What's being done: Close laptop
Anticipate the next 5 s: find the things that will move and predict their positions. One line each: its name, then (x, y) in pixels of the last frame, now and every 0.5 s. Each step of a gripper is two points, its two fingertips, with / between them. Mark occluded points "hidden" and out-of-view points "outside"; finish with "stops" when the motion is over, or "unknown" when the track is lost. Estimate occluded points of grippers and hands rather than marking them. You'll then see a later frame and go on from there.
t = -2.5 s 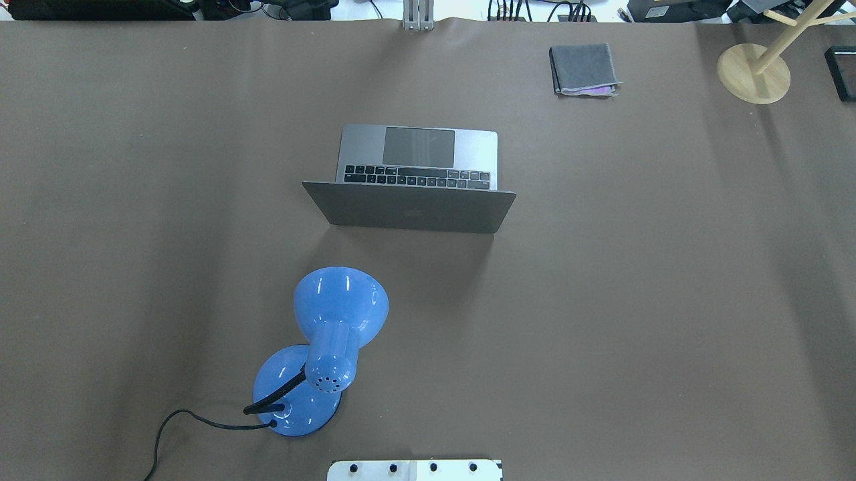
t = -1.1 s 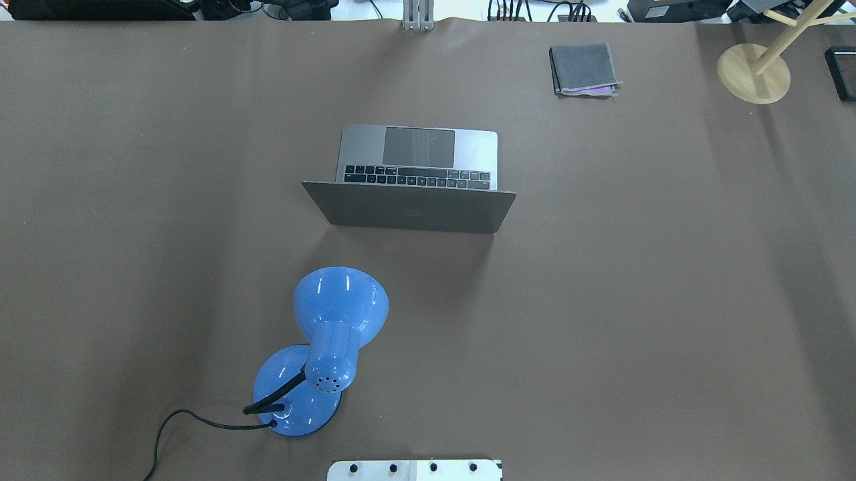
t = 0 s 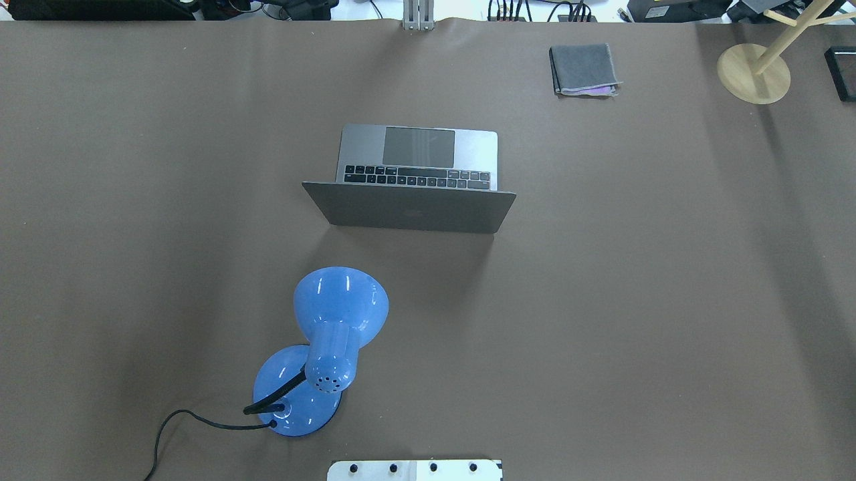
robot's left gripper: outside outside outside outside (109, 177)/(109, 177) (200, 201)/(200, 201) (277, 224)/(277, 224) (316, 232)/(316, 232) (325, 230)/(325, 230) (328, 228)/(328, 228) (333, 212)/(333, 212)
robot's right gripper: outside outside outside outside (789, 210)/(789, 210) (674, 228)/(674, 228) (562, 252)/(562, 252) (505, 253)/(505, 253) (493, 219)/(493, 219) (496, 204)/(496, 204) (497, 202)/(497, 202)

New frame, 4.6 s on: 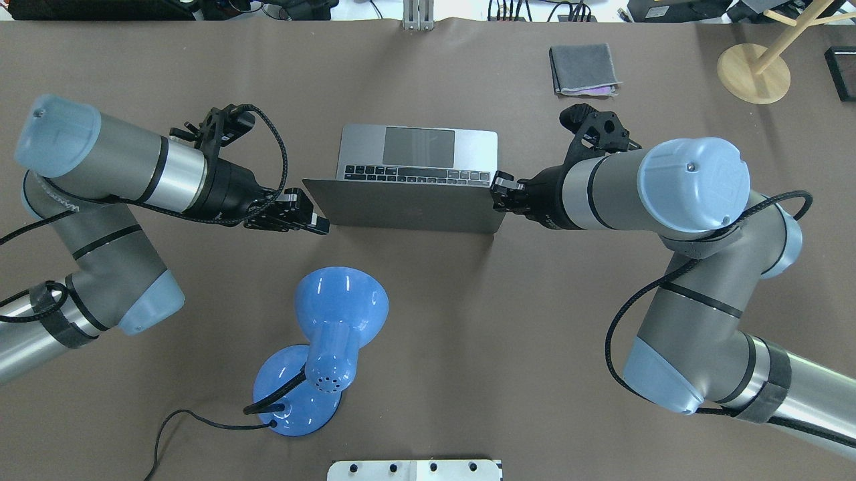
robot's left gripper: (328, 228)/(328, 228) (335, 208)/(335, 208) (340, 181)/(340, 181) (336, 153)/(336, 153) (343, 128)/(343, 128) (356, 119)/(356, 119) (351, 128)/(351, 128) (362, 120)/(362, 120) (314, 132)/(315, 132) (172, 125)/(204, 128) (15, 109)/(62, 128)
robot's right gripper: (496, 204)/(496, 204) (497, 201)/(497, 201) (496, 192)/(496, 192) (498, 175)/(498, 175) (497, 157)/(497, 157) (496, 152)/(496, 152) (500, 155)/(500, 155) (501, 135)/(501, 135) (569, 122)/(570, 123) (645, 127)/(689, 132) (789, 172)/(851, 162)

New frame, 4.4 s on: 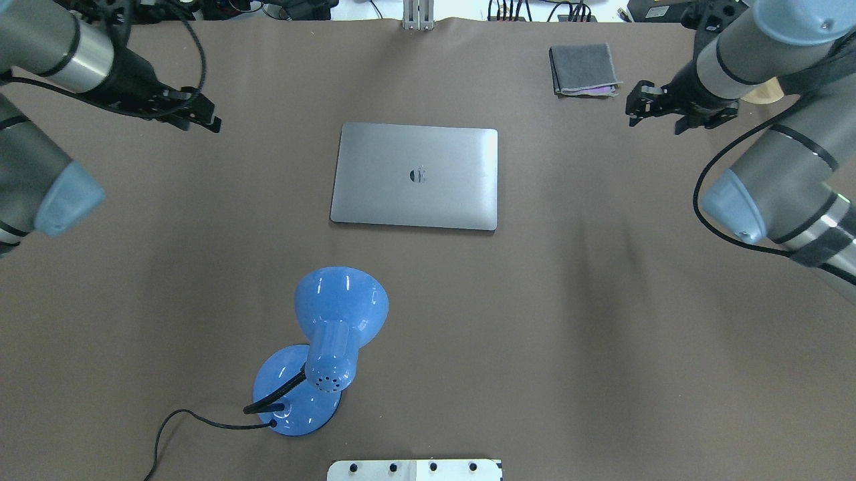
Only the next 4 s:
robot's left gripper: (192, 127)/(218, 129) (33, 111)/(79, 129) outside outside outside outside outside stops
robot's right gripper: (634, 123)/(671, 129) (773, 167)/(835, 159) outside outside outside stops

